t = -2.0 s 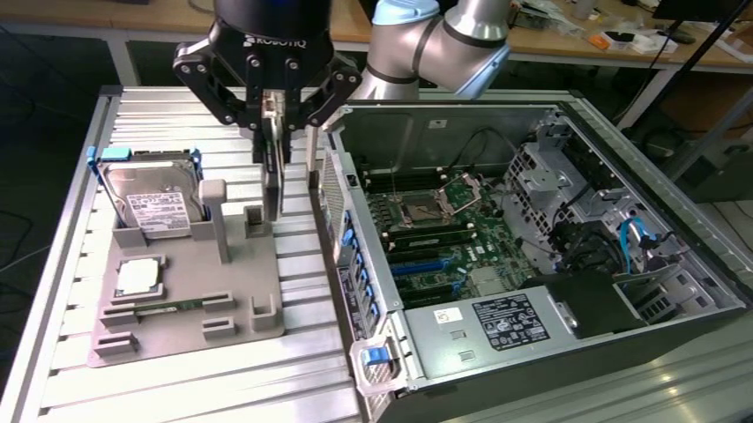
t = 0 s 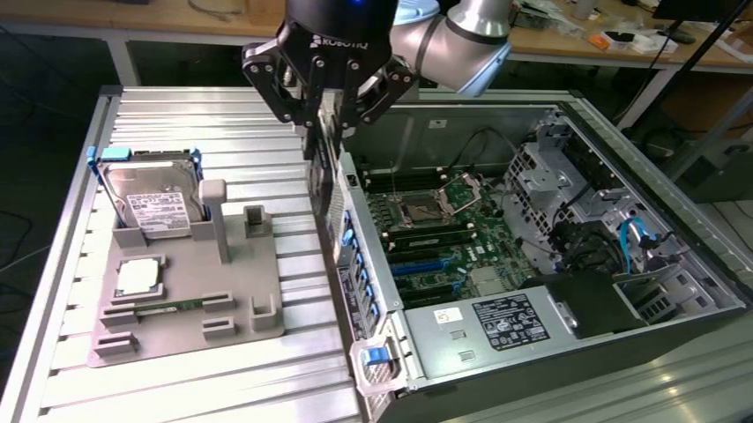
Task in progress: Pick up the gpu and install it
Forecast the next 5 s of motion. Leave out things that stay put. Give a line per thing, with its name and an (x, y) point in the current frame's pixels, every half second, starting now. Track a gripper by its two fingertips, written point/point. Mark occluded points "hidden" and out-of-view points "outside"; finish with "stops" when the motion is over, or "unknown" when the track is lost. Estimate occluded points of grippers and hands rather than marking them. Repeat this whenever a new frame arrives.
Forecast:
graphics card with black fan: (325, 156) (332, 156) (338, 155) (344, 155) (351, 154) (359, 154) (368, 153) (375, 152) (383, 151) (390, 151) (397, 150)
gripper: (330, 153)/(312, 153) (338, 152)/(320, 152) (346, 152)/(328, 152) (354, 151)/(336, 151) (361, 151)/(344, 151) (368, 151)/(351, 151) (376, 150)/(359, 150) (383, 150)/(367, 150) (391, 149)/(374, 149) (398, 149)/(382, 149) (405, 149)/(389, 149)

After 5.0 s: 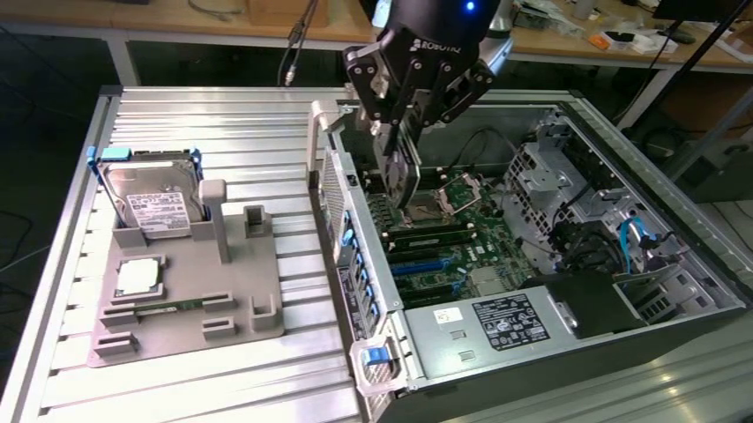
graphics card with black fan: (397, 150) (404, 150) (415, 149) (437, 148) (456, 146) (469, 145) (481, 144) (494, 142) stops
gripper: (405, 149)/(389, 149) (413, 148)/(397, 148) (429, 148)/(414, 148) (449, 147)/(434, 147) (465, 146)/(451, 146) (484, 145)/(470, 145) (502, 145)/(489, 145) (511, 144)/(498, 144) stops

